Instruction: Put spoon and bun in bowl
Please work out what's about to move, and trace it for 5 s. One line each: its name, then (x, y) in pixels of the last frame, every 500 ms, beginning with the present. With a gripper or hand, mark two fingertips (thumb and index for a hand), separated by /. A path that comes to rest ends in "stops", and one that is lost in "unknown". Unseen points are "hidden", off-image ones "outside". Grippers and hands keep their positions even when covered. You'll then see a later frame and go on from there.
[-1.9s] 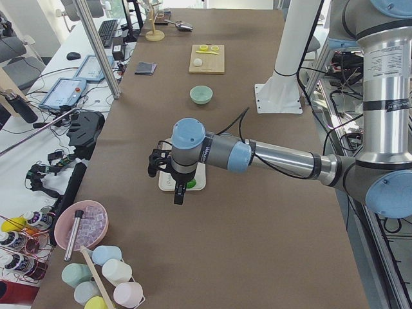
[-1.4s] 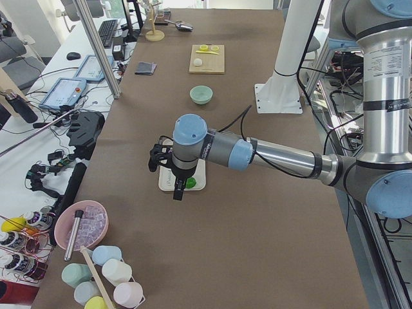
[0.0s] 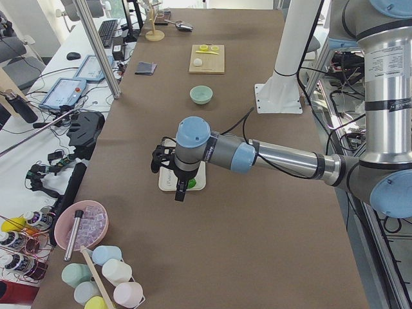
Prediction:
white bun: (198, 62) (198, 62) (198, 62) (198, 62) (198, 62) (198, 62) (198, 62) (198, 62) (198, 66) (199, 79) (200, 91)
left gripper: (179, 201)/(180, 198) (179, 200)/(180, 197) (178, 197)/(179, 195) (174, 183)/(175, 181) (169, 169)/(171, 167) (166, 156)/(167, 154) (167, 153)/(168, 151) (167, 153)/(168, 151) (167, 153)/(168, 151) (167, 154)/(168, 152) (170, 152)/(171, 151)
right gripper: outside outside outside outside outside (194, 55)/(194, 53) (197, 63)/(197, 61) (196, 64)/(196, 62) (196, 68)/(196, 66) (198, 79)/(199, 77) (199, 86)/(200, 84)
hand on the left: outside outside (36, 73)/(38, 78) (31, 73)/(32, 78) (25, 73)/(26, 78) (21, 73)/(20, 78) outside outside (25, 45)/(30, 50) (23, 43)/(28, 49) (21, 42)/(26, 48)

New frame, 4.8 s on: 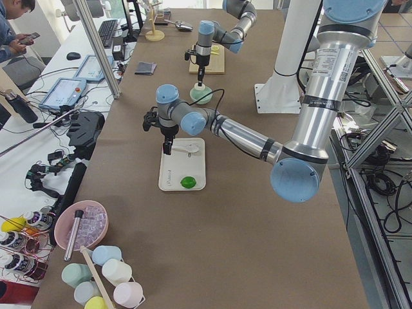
white bun: (200, 87) (201, 96) stops
white spoon: (187, 149) (187, 149) (187, 149) (187, 149) (187, 149) (187, 146) (188, 135) (193, 112) (198, 90) (196, 94) (196, 97)
left gripper: (167, 154)/(167, 153) (175, 149)/(176, 147) (178, 150)/(179, 148) (180, 151)/(181, 149) (180, 151)/(181, 149) (180, 148)/(181, 146) (182, 135)/(182, 133) (189, 112)/(189, 110) (195, 90)/(195, 89) (189, 99)/(190, 97) (178, 115)/(178, 112)
right gripper: (200, 86)/(200, 84) (198, 85)/(199, 83) (200, 75)/(200, 73) (201, 65)/(201, 63) (201, 63)/(202, 62) (200, 62)/(201, 60) (199, 58)/(200, 56) (198, 48)/(199, 46) (198, 39)/(198, 37) (198, 39)/(198, 37) (199, 33)/(199, 31)
hand on the left: (21, 42)/(26, 48) (22, 41)/(26, 48) (24, 45)/(29, 50) (27, 48)/(31, 53) (27, 60)/(29, 65) (26, 68)/(26, 73) (22, 67)/(21, 71) outside outside outside outside
hand on the right: (30, 35)/(33, 42) (29, 34)/(33, 41) (28, 38)/(32, 44) (27, 42)/(30, 46) outside outside (16, 57)/(19, 61) outside outside outside outside

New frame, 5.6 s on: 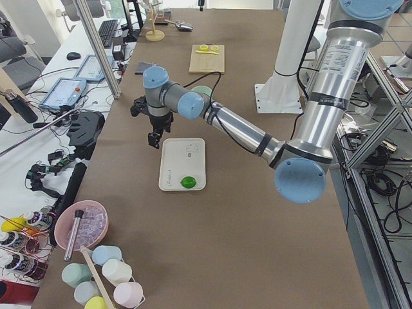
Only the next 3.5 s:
left gripper: (156, 149)/(151, 145) (169, 190)/(165, 186) (177, 218)/(174, 214) (177, 221)/(174, 218) (177, 224)/(174, 221) (177, 222)/(175, 219) (177, 219)/(177, 216) (177, 218)/(178, 214)

